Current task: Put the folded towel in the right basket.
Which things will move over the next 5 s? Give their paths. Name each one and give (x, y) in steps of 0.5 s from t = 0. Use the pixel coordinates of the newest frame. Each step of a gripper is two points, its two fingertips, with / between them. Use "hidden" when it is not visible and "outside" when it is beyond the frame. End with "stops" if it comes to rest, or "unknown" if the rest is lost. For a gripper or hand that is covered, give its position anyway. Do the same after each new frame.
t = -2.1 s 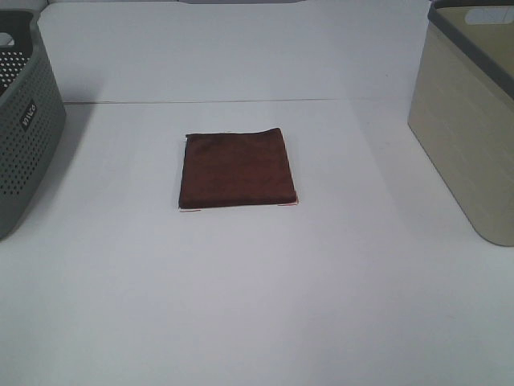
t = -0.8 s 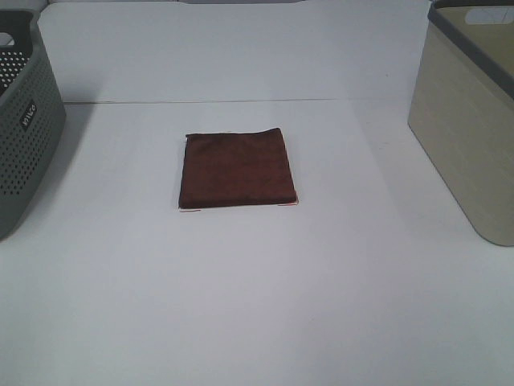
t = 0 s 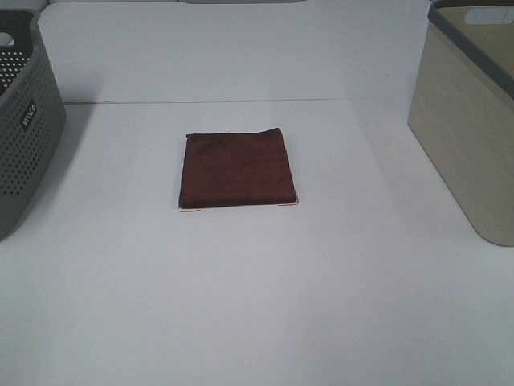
black robot gripper: outside outside outside outside outside outside outside (344, 80)/(413, 75) (285, 124)/(343, 131) (264, 135)/(313, 155) (264, 147)/(310, 165)

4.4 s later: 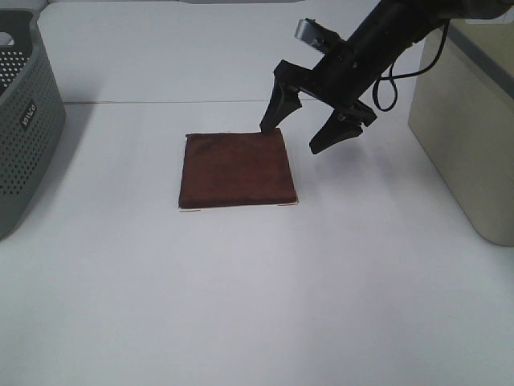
folded brown towel: (237, 169) (237, 169) (237, 169) (232, 170) (221, 170) (251, 164) (334, 146) (374, 112) (413, 52) (462, 39) (510, 64)
black robot gripper: (264, 133)/(313, 153) (264, 144)/(310, 163) (264, 156)/(308, 173) (242, 158)/(277, 167) (254, 171)/(258, 170) (272, 139)/(276, 138) (330, 111)/(334, 109) (377, 80)/(381, 77) (407, 22)/(411, 19) outside outside

